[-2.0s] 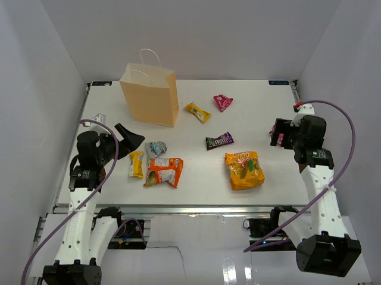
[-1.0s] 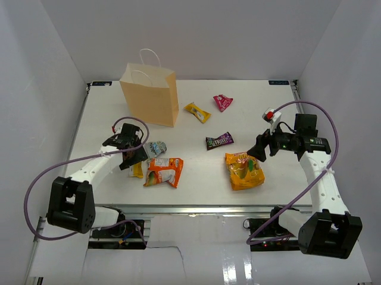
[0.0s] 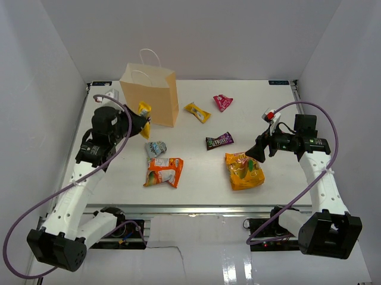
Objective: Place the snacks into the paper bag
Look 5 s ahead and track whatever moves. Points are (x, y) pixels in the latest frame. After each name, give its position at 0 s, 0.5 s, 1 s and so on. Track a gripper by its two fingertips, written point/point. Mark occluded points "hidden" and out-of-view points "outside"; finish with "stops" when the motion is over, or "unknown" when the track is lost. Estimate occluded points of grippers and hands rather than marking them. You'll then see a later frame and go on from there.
yellow snack bar: (145, 119) (161, 62) (160, 63) hidden hidden hidden hidden hidden hidden hidden hidden
purple candy packet: (219, 141) (219, 141) (219, 141) (219, 141) (219, 141) (219, 141) (217, 134) (197, 103) (155, 73) (152, 70) (151, 68)
robot's left gripper: (144, 120)/(146, 119) (162, 58)/(163, 57) (158, 63)/(162, 62) (153, 57)/(169, 51) (137, 127)/(151, 122) (139, 163)/(149, 152) (142, 168)/(151, 155) (143, 171)/(152, 159) (145, 171)/(153, 158) (146, 172)/(154, 159) (148, 172)/(155, 159)
robot's right gripper: (245, 153)/(255, 140) (245, 152)/(255, 140) (245, 152)/(254, 140) (235, 155)/(241, 139) (221, 144)/(219, 126) (218, 150)/(216, 135) (216, 144)/(216, 141) (192, 97)/(193, 95) (151, 70)/(152, 68) (148, 65)/(150, 63) (146, 70)/(154, 60)

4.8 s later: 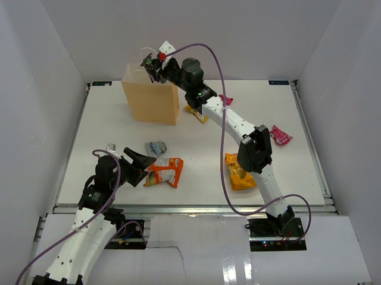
red-orange and white snack bag: (164, 172) (164, 172) (164, 171) (165, 169) (166, 168) (166, 168) (168, 165) (169, 164) (168, 160) (166, 155) (167, 144)
silver and blue snack packet: (155, 149) (155, 149) (155, 149) (156, 148) (156, 148) (157, 147) (158, 145) (159, 143) (160, 142) stops
robot's left gripper: (148, 171)/(155, 159) (151, 177)/(158, 163) (151, 179)/(159, 164) (156, 176)/(161, 169) (156, 173)/(156, 172) (156, 186)/(162, 169) (160, 178)/(163, 165) (156, 173)/(156, 172) (155, 157)/(155, 157) (157, 147)/(157, 147) (159, 139)/(159, 139)
robot's right gripper: (146, 66)/(151, 60) (159, 75)/(170, 64) (203, 120)/(212, 104) (224, 145)/(233, 132) (226, 145)/(235, 132) stops

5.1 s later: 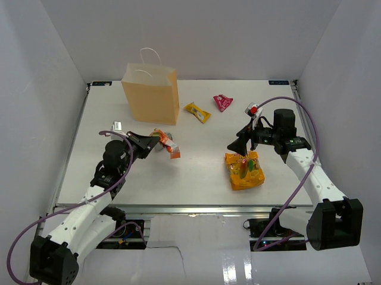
red-orange and white snack bag: (167, 142) (171, 120) (167, 71) (154, 67) hidden hidden hidden hidden hidden hidden hidden
large yellow-orange candy bag: (244, 170) (244, 170) (244, 170) (244, 170) (244, 170) (244, 170) (244, 170) (234, 144) (203, 101) (171, 62) (181, 95)
brown paper bag: (151, 94) (151, 94) (151, 94) (151, 94) (148, 96) (146, 97) (146, 97) (146, 97) (146, 97) (145, 96) (142, 96)
robot's left gripper: (159, 137)/(159, 137) (161, 111)/(161, 111) (154, 55)/(154, 55) (139, 52)/(139, 52) (134, 58)/(138, 47) (120, 73)/(132, 63) (129, 145)/(141, 136) (132, 150)/(142, 141) (132, 150)/(142, 142) (132, 151)/(143, 143) (136, 152)/(146, 143)
robot's right gripper: (227, 146)/(236, 134) (227, 146)/(236, 134) (228, 146)/(237, 134) (228, 145)/(237, 133) (228, 145)/(237, 133) (238, 145)/(253, 138) (244, 161)/(252, 160) (237, 148)/(237, 148) (202, 86)/(202, 85) (165, 42)/(165, 41) (174, 44)/(174, 44)

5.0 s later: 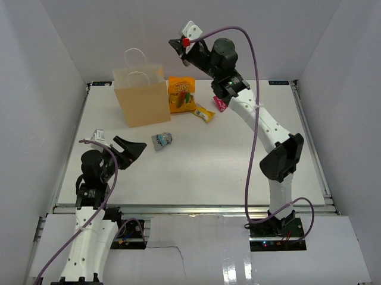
large yellow-orange candy bag: (182, 95) (178, 91) (177, 90) (177, 90) (181, 94) (199, 113) (205, 144) (206, 153) (203, 152) (197, 136) (167, 75)
yellow snack bar with grey label: (202, 113) (202, 113) (202, 113) (202, 113) (202, 113) (208, 117) (211, 119) stops
robot's left gripper: (135, 152)/(145, 143) (157, 146)/(172, 139) (158, 145)/(174, 139) (152, 151)/(165, 143) (153, 154)/(166, 145) (162, 149)/(174, 140) (184, 152)/(194, 140) (193, 161)/(202, 148) (196, 156)/(198, 152) (189, 137)/(191, 135) (156, 67)/(158, 65)
robot's right gripper: (170, 40)/(170, 40) (205, 116)/(214, 105) (200, 90)/(215, 89) (181, 87)/(194, 89) (189, 94)/(189, 94) (211, 105)/(212, 106) (214, 143)/(214, 143) (213, 145)/(213, 145) (209, 153)/(214, 152) (222, 138)/(225, 131) (224, 146)/(227, 138)

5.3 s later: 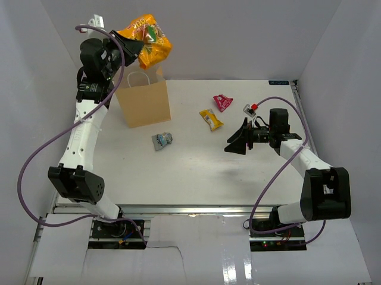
large yellow-orange candy bag: (147, 41) (133, 42) (128, 55) (137, 80) hidden hidden hidden hidden hidden hidden hidden
silver and blue snack packet: (162, 141) (162, 141) (162, 141) (162, 141) (162, 141) (162, 141) (163, 141) (166, 139) (169, 110) (150, 56) (134, 56)
robot's left gripper: (141, 43)/(143, 41) (128, 42)/(130, 42) (123, 56)/(125, 57) (112, 53)/(129, 54) (108, 89)/(127, 88) (150, 141)/(166, 137) (159, 138)/(176, 137) (163, 140)/(171, 140) (172, 115)/(178, 115) (137, 34)/(143, 32) (135, 64)/(145, 59)
robot's right gripper: (224, 148)/(227, 140) (224, 152)/(227, 144) (224, 152)/(227, 145) (225, 150)/(229, 141) (233, 139)/(245, 131) (237, 145)/(248, 136) (242, 145)/(253, 138) (243, 145)/(254, 138) (243, 144)/(254, 137) (243, 144)/(253, 137) (245, 138)/(256, 131)

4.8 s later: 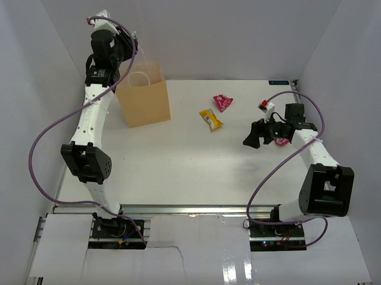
silver and blue snack packet: (129, 39) (138, 74) hidden hidden hidden hidden hidden hidden hidden hidden hidden
pink snack packet: (280, 136) (280, 136) (280, 136) (275, 137) (251, 141) (229, 146) (220, 149) (191, 99) (150, 76) (135, 79) (135, 86)
robot's left gripper: (131, 43)/(137, 41) (130, 65)/(145, 58) (113, 64)/(133, 59) (143, 117)/(153, 109) (195, 142)/(204, 133) (217, 150)/(226, 141) (220, 148)/(222, 146) (189, 108)/(191, 106) (127, 63)/(129, 61) (126, 73)/(130, 62) (108, 69)/(120, 57)
robot's right gripper: (243, 142)/(254, 135) (253, 133)/(268, 128) (270, 137)/(287, 132) (277, 139)/(280, 138) (254, 139)/(254, 138) (226, 151)/(226, 150) (221, 154)/(223, 147) (221, 144)/(225, 127) (218, 137)/(227, 123) (213, 122)/(227, 116) (204, 120)/(218, 113)

